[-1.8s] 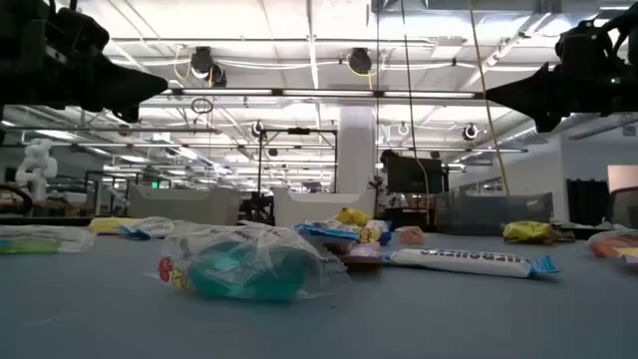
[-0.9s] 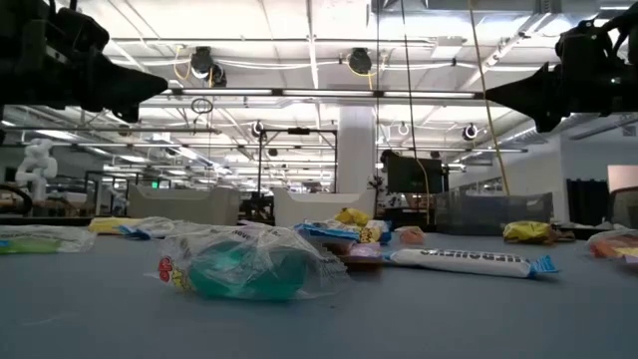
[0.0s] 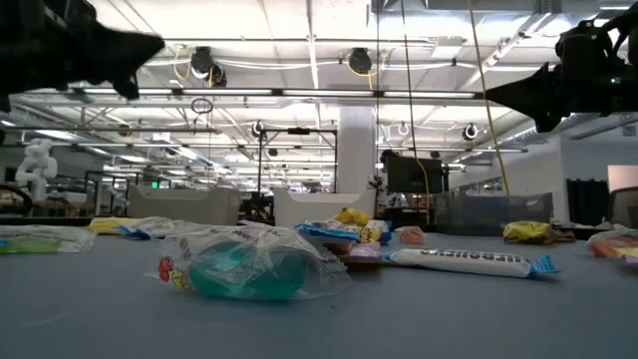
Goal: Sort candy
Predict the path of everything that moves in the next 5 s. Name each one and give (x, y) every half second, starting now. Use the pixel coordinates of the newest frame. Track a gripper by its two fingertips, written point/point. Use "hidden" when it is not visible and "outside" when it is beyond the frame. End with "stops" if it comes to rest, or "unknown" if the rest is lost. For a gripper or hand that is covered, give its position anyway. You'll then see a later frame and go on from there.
white and blue candy bar: (146, 226) (146, 226) (146, 226) (146, 226) (146, 226) (143, 228) (141, 226) (189, 187) (270, 146) (296, 169) (316, 186)
robot's left gripper: (163, 41)/(160, 38) (161, 18)/(159, 15) (186, 108)/(186, 108) (165, 175)/(166, 173) (152, 200)/(157, 198) (154, 222)/(157, 223) (151, 226)/(152, 226) (198, 188)/(198, 188) (295, 129)/(295, 129) (318, 168)/(318, 168) (318, 185)/(320, 185)

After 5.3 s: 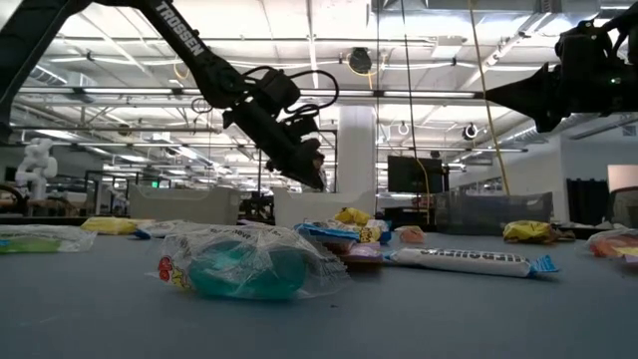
robot's left gripper: (317, 185)/(321, 185) (332, 176)/(333, 176) (317, 139)/(317, 139) (279, 133)/(279, 133) (259, 132)/(259, 131) (239, 133)/(239, 133) (239, 135)/(239, 134) stops
robot's right gripper: (486, 96)/(486, 96) (486, 95)/(486, 95) (486, 98)/(486, 98) (485, 99)/(485, 99) (476, 127)/(476, 127) (458, 133)/(458, 137) (419, 145)/(420, 147) (386, 175)/(387, 176) (367, 195)/(371, 196) (363, 222)/(367, 221) (361, 216)/(362, 216)

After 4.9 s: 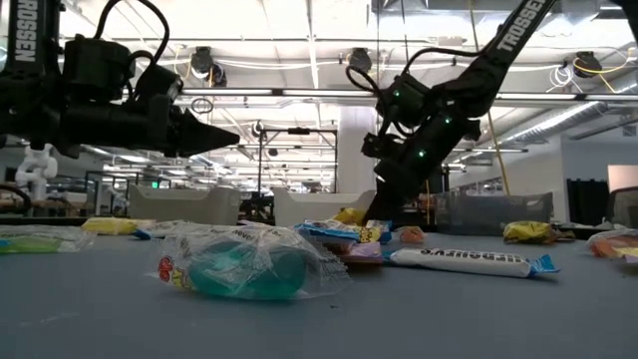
yellow candy packet: (350, 219) (357, 178) (432, 152) (472, 177) (480, 207) (482, 216) (486, 219) stops
robot's left gripper: (239, 139)/(239, 139) (239, 141)/(239, 141) (239, 141)/(239, 141) (239, 141)/(239, 141) (239, 141)/(239, 141) (246, 155)/(246, 155) (256, 153)/(256, 153) (245, 120)/(245, 120) (205, 110)/(205, 110) (106, 131)/(106, 131) (23, 176)/(6, 166)
robot's right gripper: (363, 223)/(363, 223) (374, 169)/(374, 169) (449, 143)/(449, 143) (484, 168)/(484, 168) (489, 206)/(489, 206) (492, 200)/(498, 195) (485, 153)/(486, 153) (435, 132)/(435, 132) (425, 130)/(425, 130) (422, 126)/(422, 126) (422, 126)/(422, 126)

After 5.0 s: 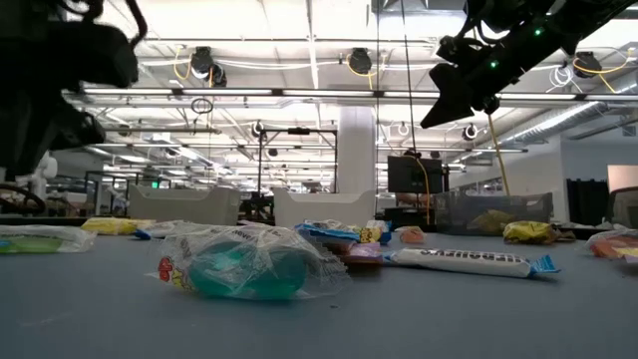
green candy in clear wrapper: (36, 239) (37, 239) (42, 239) (49, 239) (52, 238) (41, 241) (41, 241) (60, 239) (60, 239) (62, 239) (73, 237)
robot's left gripper: (23, 176)/(6, 166) (21, 226)/outside (35, 228)/(9, 222) (52, 220)/(28, 216) (74, 222)/(58, 220) (69, 236)/(43, 233) (62, 235)/(54, 234) (76, 220)/(76, 220) (64, 225)/(33, 220) (67, 237)/(28, 233) (69, 236)/(43, 235)

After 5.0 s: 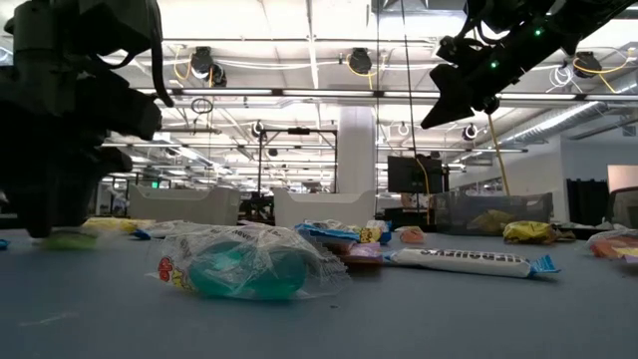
green candy in clear wrapper: (73, 237) (103, 216) (180, 165) (191, 170) (198, 173) hidden hidden hidden hidden hidden hidden
blue wrapped candy bar: (379, 230) (379, 230) (379, 230) (379, 230) (379, 230) (379, 230) (379, 230) (379, 230) (379, 230) (377, 231) (368, 201)
robot's left gripper: (69, 236)/(43, 235) (68, 230)/(67, 230) (186, 165)/(186, 166) (201, 166)/(201, 166) (183, 185)/(183, 185) (182, 190)/(185, 191) (199, 176)/(200, 176) (245, 137)/(245, 137) (251, 130)/(251, 130) (246, 136)/(246, 135) (247, 135)/(247, 134)
robot's right gripper: (422, 126)/(422, 126) (422, 126)/(422, 126) (422, 126)/(422, 126) (423, 127)/(423, 127) (421, 130)/(421, 130) (421, 132)/(421, 132) (416, 132)/(416, 132) (385, 169)/(385, 169) (384, 202)/(391, 208) (372, 227)/(379, 234) (365, 210)/(365, 210)

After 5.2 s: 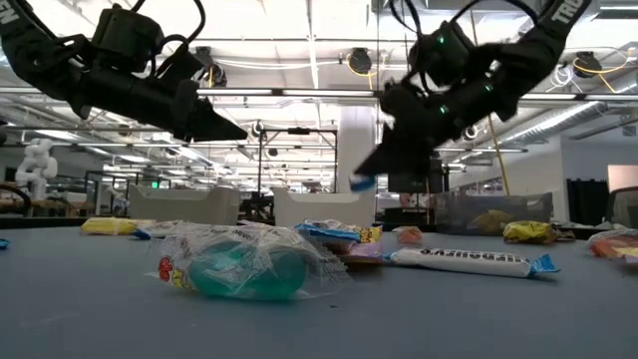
yellow Sour Patch packet: (631, 255) (631, 255) (631, 255) (631, 255) (631, 255) (631, 255) (631, 255) (631, 256) (611, 248) (546, 213) (493, 185)
robot's left gripper: (247, 134)/(247, 134) (249, 127)/(249, 126) (248, 128)/(248, 128) (249, 128)/(249, 128) (249, 134)/(249, 134) (249, 138)/(249, 138) (248, 144)/(248, 144) (246, 149)/(246, 149) (243, 155)/(243, 155) stops
robot's right gripper: (354, 172)/(355, 173) (340, 159)/(340, 159) (337, 198)/(338, 198) (336, 191)/(341, 191) (360, 161)/(360, 161) (409, 156)/(409, 156) (508, 163)/(506, 169) (633, 219)/(615, 239) outside (546, 211)/(545, 211) (472, 165)/(472, 165)

